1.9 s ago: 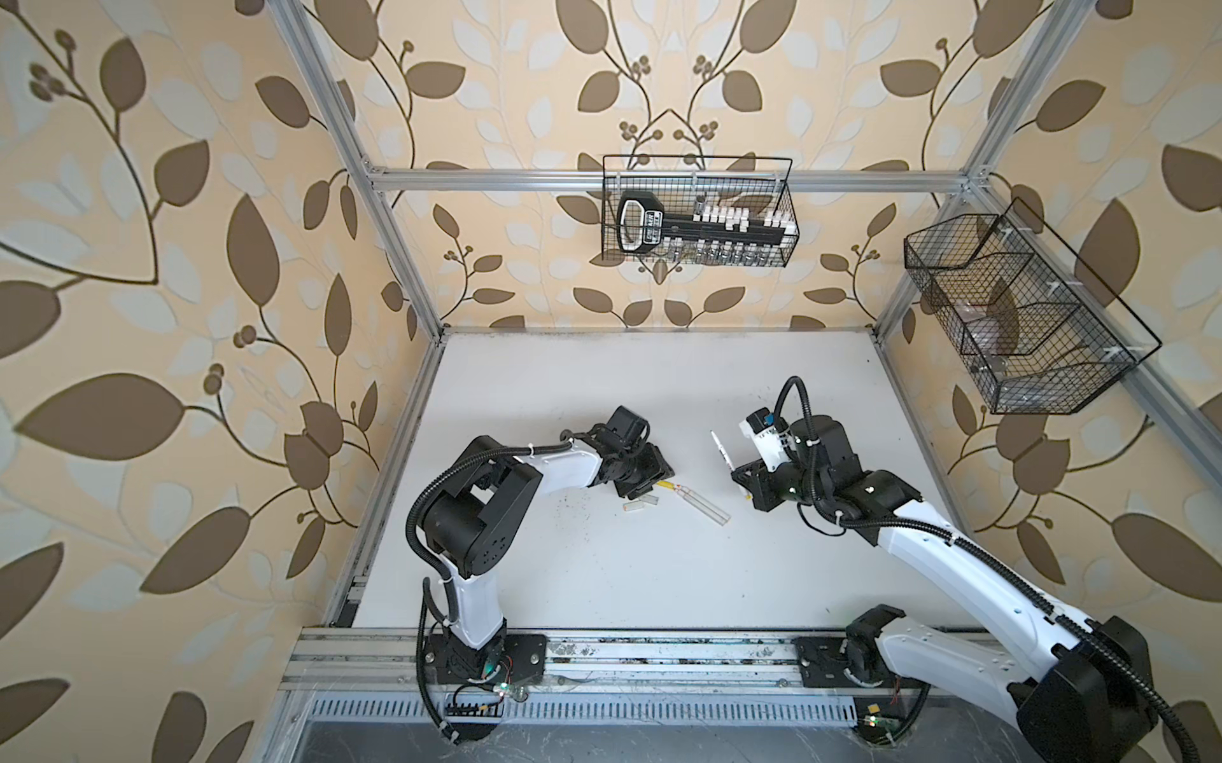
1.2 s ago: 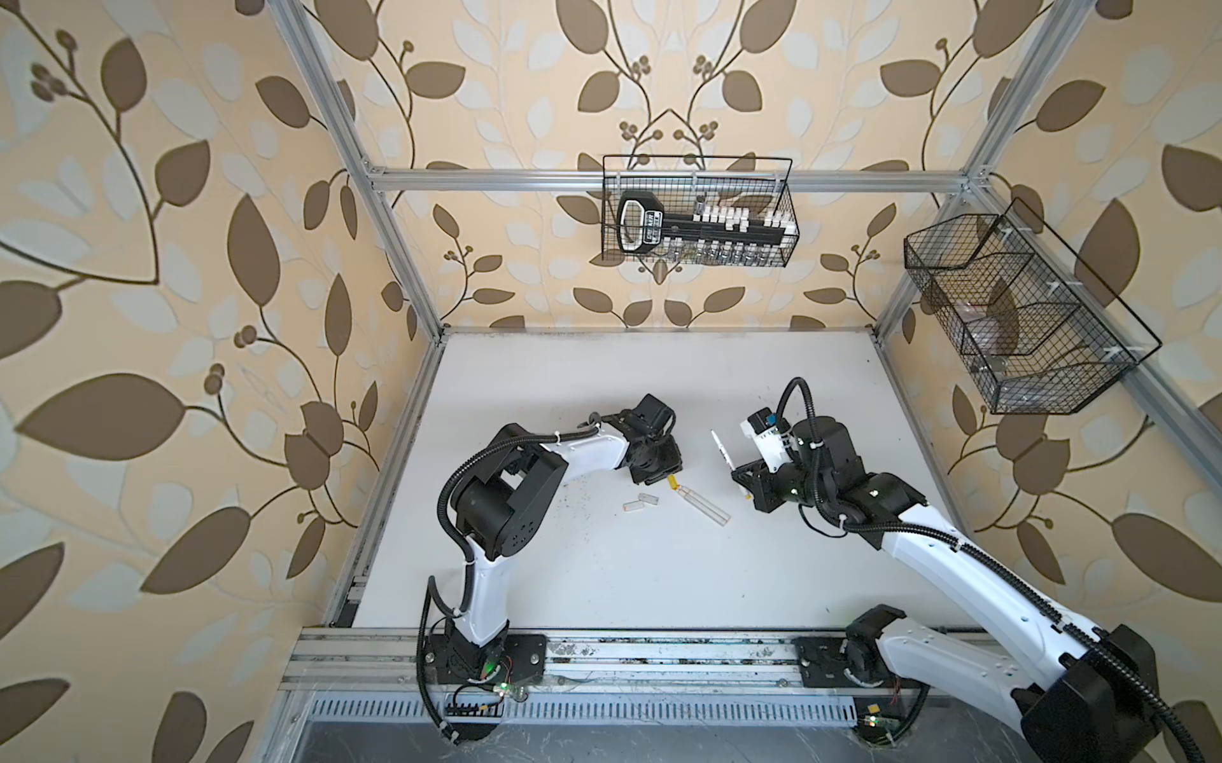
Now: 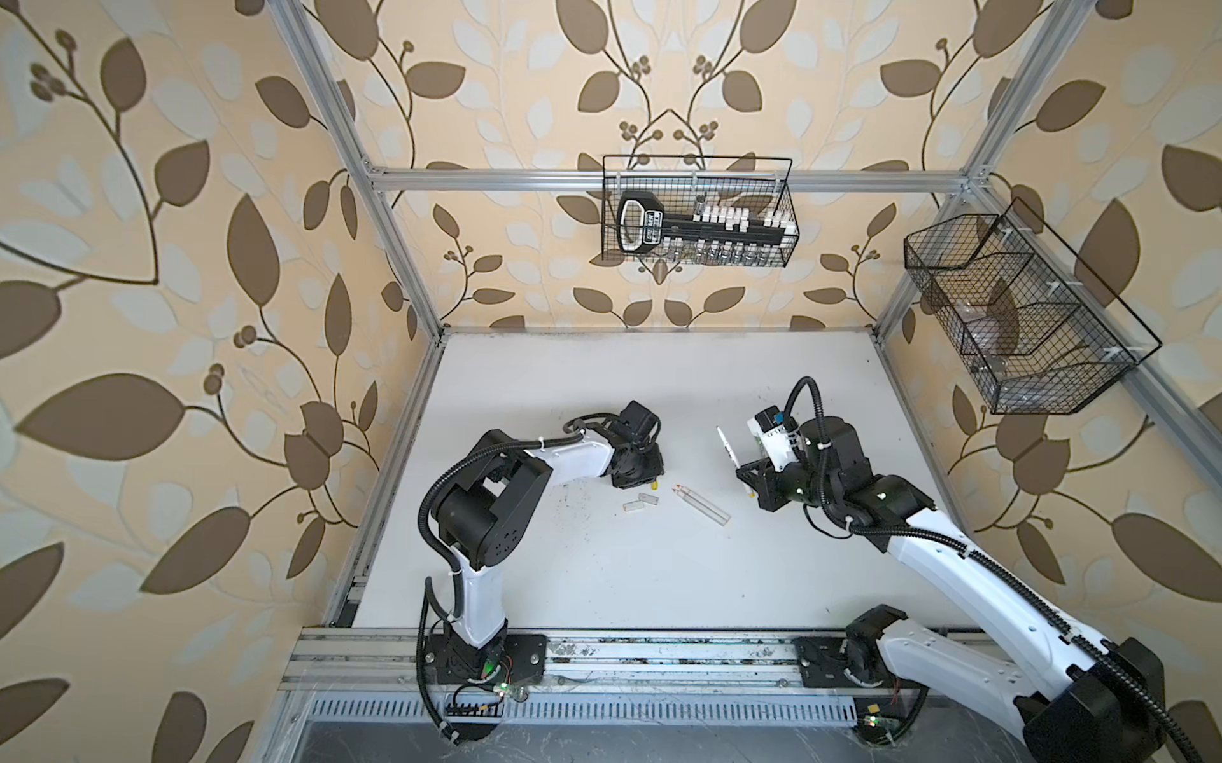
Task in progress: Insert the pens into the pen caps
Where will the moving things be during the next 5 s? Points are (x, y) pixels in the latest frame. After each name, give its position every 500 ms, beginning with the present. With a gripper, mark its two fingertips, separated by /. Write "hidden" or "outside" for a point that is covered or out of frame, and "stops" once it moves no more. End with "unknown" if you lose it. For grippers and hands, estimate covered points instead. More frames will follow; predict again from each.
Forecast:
yellow pen cap: (653, 483) (615, 479) (613, 475) (606, 465) (608, 458) (610, 454) (611, 454) (611, 454) (609, 458) (611, 452) (611, 436)
white pen with yellow tip: (733, 458) (720, 469) (687, 500) (648, 508) (634, 506) (631, 503) (629, 497) (628, 496) (628, 494) (626, 488) (624, 470)
robot's left gripper: (649, 475)/(653, 474) (611, 472)/(615, 471) (610, 466)/(614, 465) (597, 457)/(600, 456) (604, 446)/(606, 445) stops
robot's right gripper: (738, 473)/(740, 472) (725, 484)/(727, 483) (692, 511)/(694, 510) (652, 526)/(653, 525) (637, 520)/(638, 518) (637, 517)/(638, 515) (635, 510)/(636, 509) (633, 509)/(634, 508) (633, 506)/(634, 505) (629, 499)/(630, 499) (625, 481)/(627, 480)

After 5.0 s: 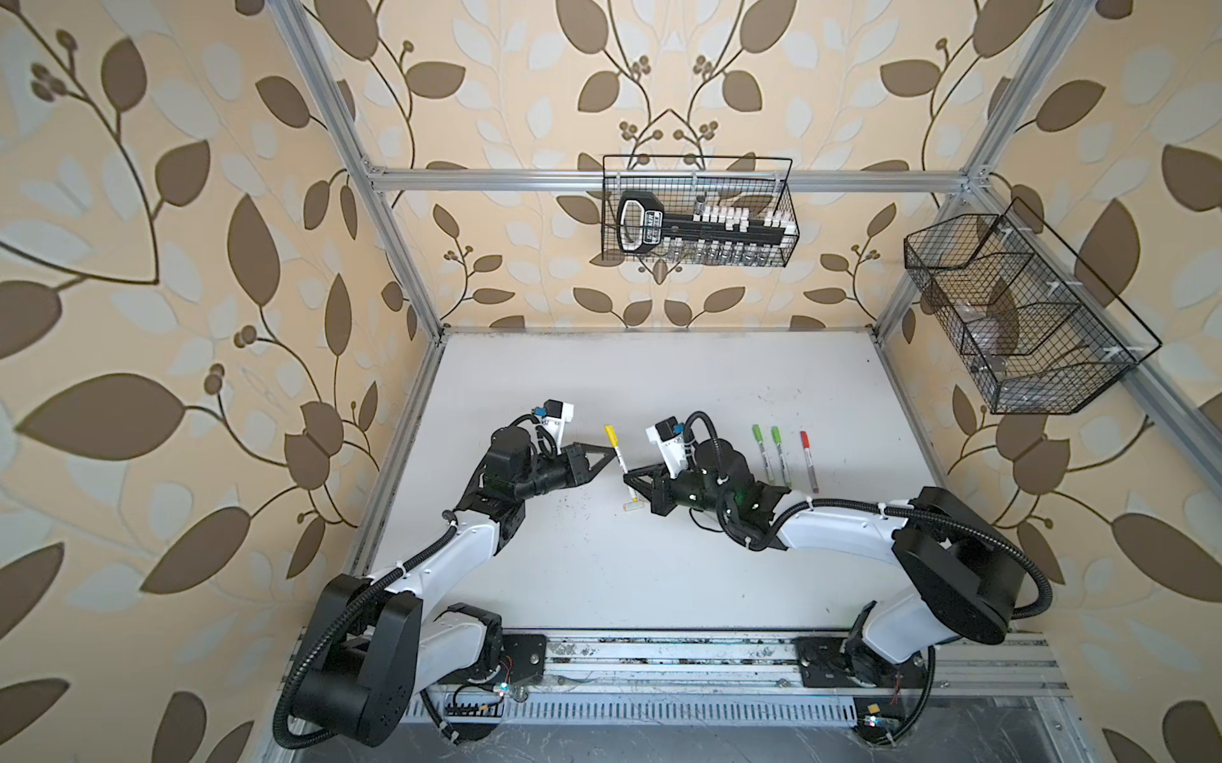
yellow pen cap: (611, 435) (608, 430) (607, 433) (613, 439) (611, 440) (615, 450) (620, 450) (624, 431) (634, 438) (707, 422) (733, 418)
white pen with yellow tip: (624, 469) (622, 464) (622, 467) (626, 473) (626, 475) (630, 480) (632, 479) (634, 460) (643, 470) (713, 451) (746, 446)
robot's left gripper: (611, 452)/(614, 451) (610, 453)/(620, 452) (619, 447)/(621, 447) (624, 454)/(626, 455) (612, 448)/(627, 451) (614, 439)/(622, 440) (625, 439)/(627, 440) (630, 416)/(633, 417) (632, 434)/(644, 442) (606, 431)/(631, 444) (603, 440)/(630, 448)
robot's right gripper: (625, 478)/(627, 477) (624, 473)/(625, 472) (624, 476)/(624, 475) (617, 481)/(621, 477) (618, 485)/(619, 484) (624, 492)/(625, 490) (627, 489)/(627, 487) (622, 460)/(623, 458) (632, 482)/(633, 479) (712, 462)/(715, 461) (744, 454)/(747, 454)

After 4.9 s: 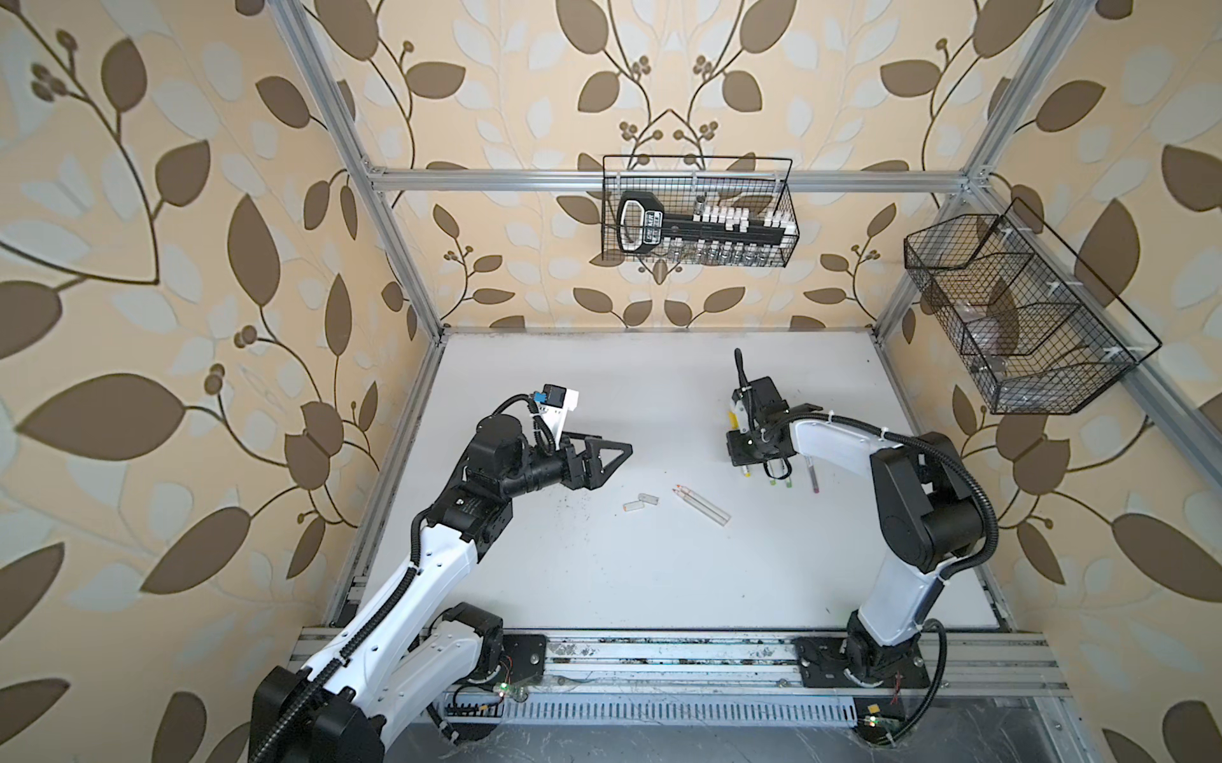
yellow pen cap: (733, 418) hidden hidden hidden (764, 427) stops
white pen with yellow tip: (741, 446) (768, 446) stops
pale pink pen: (705, 502) (705, 502) (705, 502) (705, 502) (705, 502) (705, 502) (708, 494) (707, 485) (685, 494) (658, 514) (648, 503)
robot's left gripper: (602, 440)/(630, 448) (603, 439)/(631, 447) (604, 438)/(631, 446) (603, 440)/(631, 446) (595, 452)/(626, 453) (595, 452)/(625, 452) (595, 453)/(625, 452) (595, 459)/(627, 457) (582, 477)/(618, 465) (573, 502)/(609, 483) (572, 501)/(606, 480)
robot's right gripper: (737, 453)/(740, 453) (762, 452)/(766, 452) (767, 454)/(776, 453) (741, 466)/(759, 461) (701, 500)/(716, 491) (703, 503)/(716, 496) (704, 505)/(714, 499) (707, 496)/(709, 495) (681, 502)/(683, 501) (656, 518)/(658, 516) (648, 508)/(650, 507)

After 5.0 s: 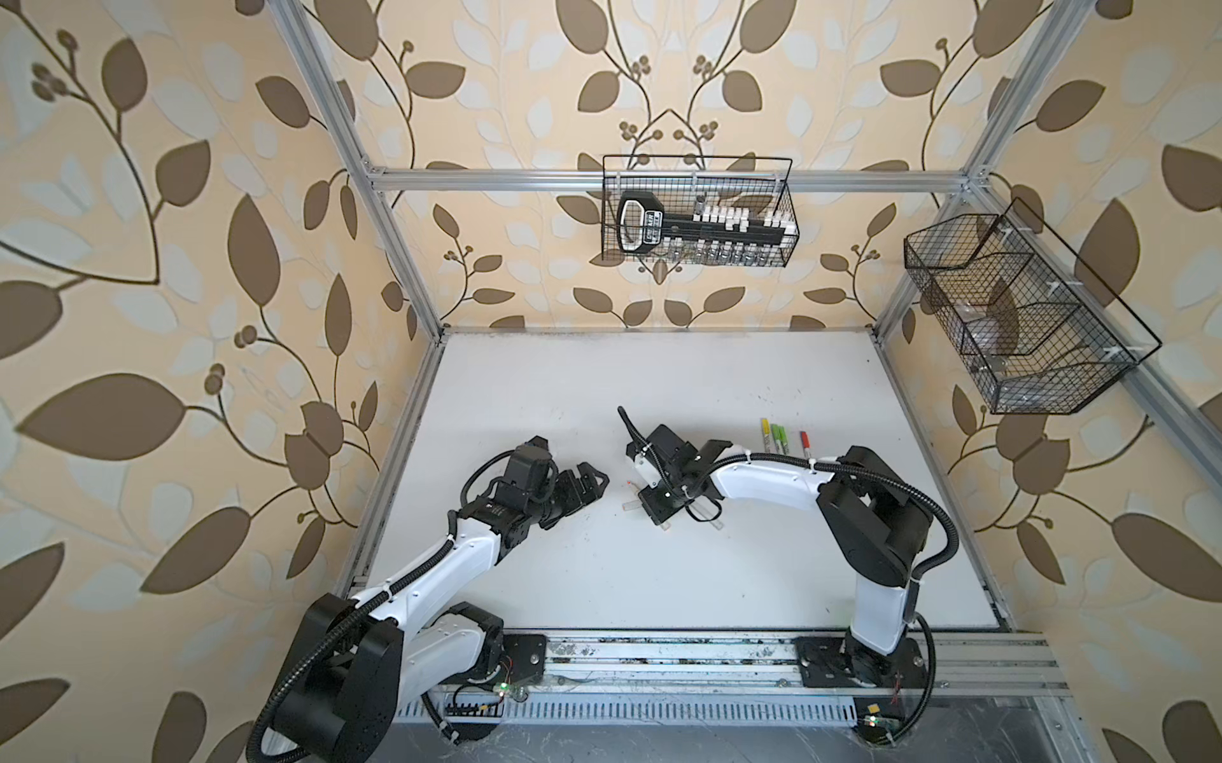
pale pink pen: (647, 504) (651, 496) (645, 504) (661, 521) (684, 515) (696, 527) (687, 544) (679, 539) (673, 528) (671, 522) (669, 519)
translucent pink pen cap: (634, 505) (634, 505) (626, 507) (619, 517) (620, 521) (619, 521) (619, 519) (633, 501) (647, 485) stops
robot's left gripper: (572, 501)/(607, 480) (579, 515)/(613, 491) (582, 525)/(612, 497) (588, 523)/(614, 500) (605, 525)/(626, 513) (604, 526)/(621, 516) (610, 522)/(616, 518) (627, 497)/(632, 495) (640, 474)/(644, 473) (648, 472)/(652, 471) (650, 473)/(654, 472)
robot's right gripper: (648, 509)/(650, 507) (651, 501)/(652, 499) (643, 508)/(644, 506) (658, 524)/(660, 523) (682, 516)/(683, 515) (697, 537)/(699, 535) (692, 549)/(693, 548) (672, 548)/(674, 546) (673, 530)/(674, 529) stops

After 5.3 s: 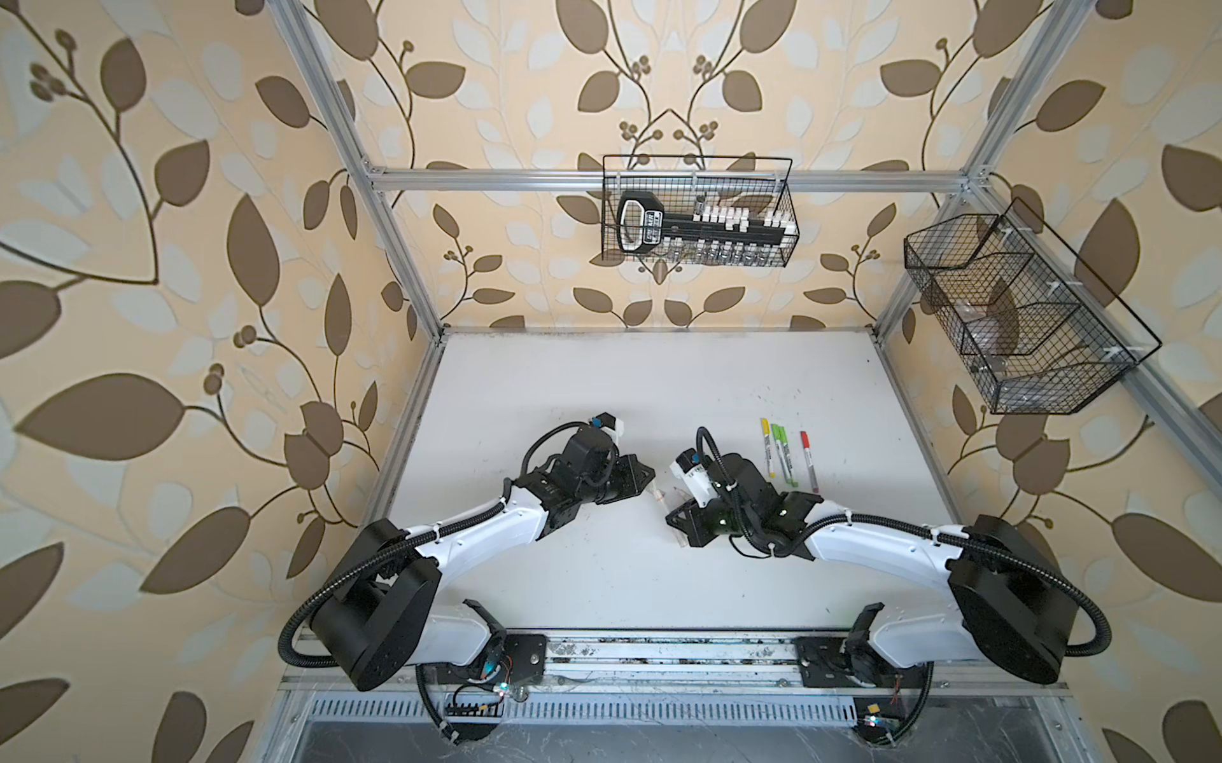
pale pink pen: (668, 517) (666, 515) (664, 514) (663, 512) (664, 509) (664, 507) (667, 505) (670, 500) (673, 493) stops
translucent pink pen cap: (655, 485) (652, 482) (649, 480) (648, 479) (649, 481) (653, 479) (654, 476) (657, 472) (664, 467) (671, 467) (674, 464)
robot's left gripper: (649, 475)/(652, 473) (636, 468)/(639, 466) (640, 470)/(644, 468) (644, 472)/(647, 470) (644, 473)/(648, 472) (647, 471)/(651, 469) (648, 468)/(651, 467) (651, 465)/(655, 464) (658, 462)/(662, 461) (666, 461)/(670, 461) (661, 472)/(685, 472)
robot's right gripper: (668, 520)/(670, 519) (666, 522)/(668, 521) (664, 519)/(665, 518) (661, 515)/(663, 514) (663, 514)/(664, 513) (665, 510)/(667, 509) (667, 506)/(668, 505) (670, 503)/(672, 502) (670, 497)/(671, 496) (676, 495)/(677, 494) (675, 488)/(677, 487)

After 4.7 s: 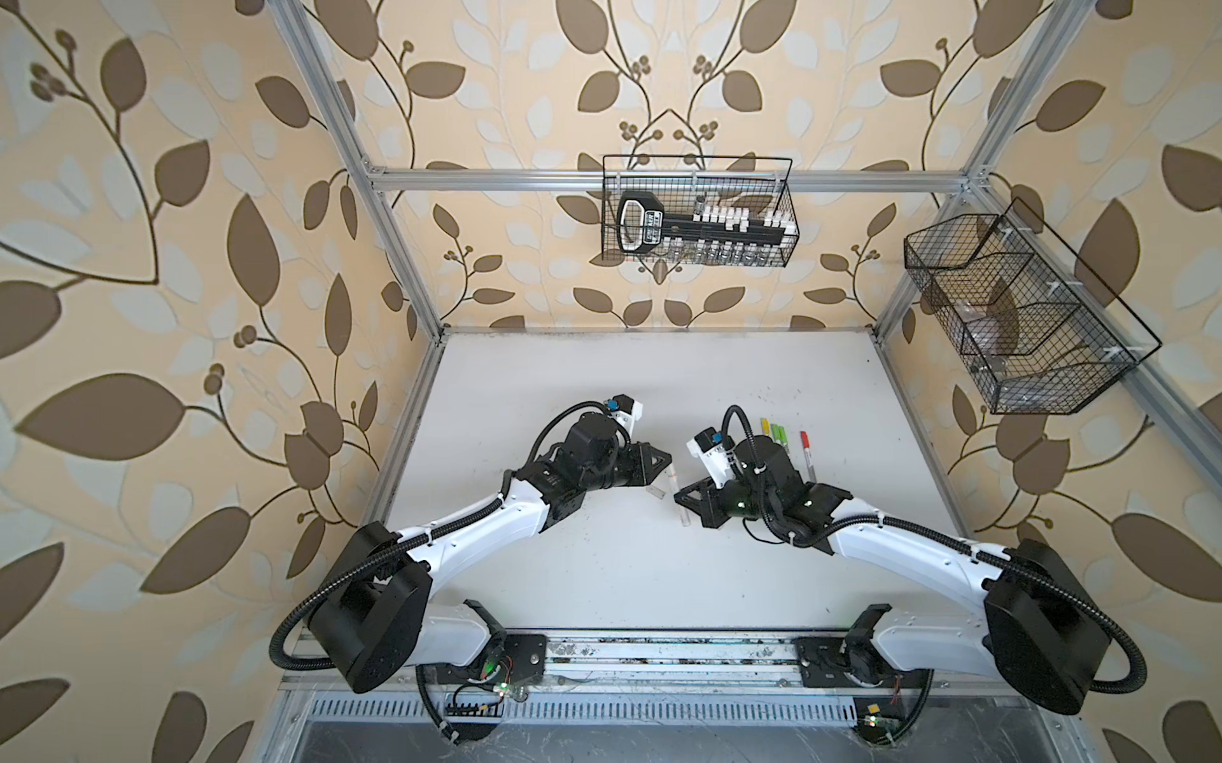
pale pink pen: (680, 492) (682, 486) (722, 463) (753, 449) stops
pale beige pen: (697, 507) (697, 507) (697, 507) (697, 507) (697, 507) (697, 507) (697, 507) (687, 504) (672, 504) (698, 505) (713, 511)
translucent pink pen cap: (672, 467) (676, 462) (715, 438) (739, 423) hidden (758, 429) stops
robot's left gripper: (667, 461)/(671, 461) (644, 463)/(678, 460) (613, 455)/(653, 455) (606, 460)/(647, 458) (604, 462)/(645, 460) (598, 480)/(641, 474) (595, 495)/(639, 480) (605, 498)/(642, 476) (596, 502)/(633, 477) (623, 492)/(652, 476) (633, 503)/(657, 494)
robot's right gripper: (677, 496)/(678, 495) (676, 489)/(677, 489) (717, 453)/(718, 453) (760, 452)/(763, 452) (754, 453)/(766, 450) (702, 497)/(723, 484) (696, 516)/(713, 505) (698, 515)/(701, 513) (675, 514)/(677, 512) (695, 519)/(697, 517) (715, 513)/(717, 512)

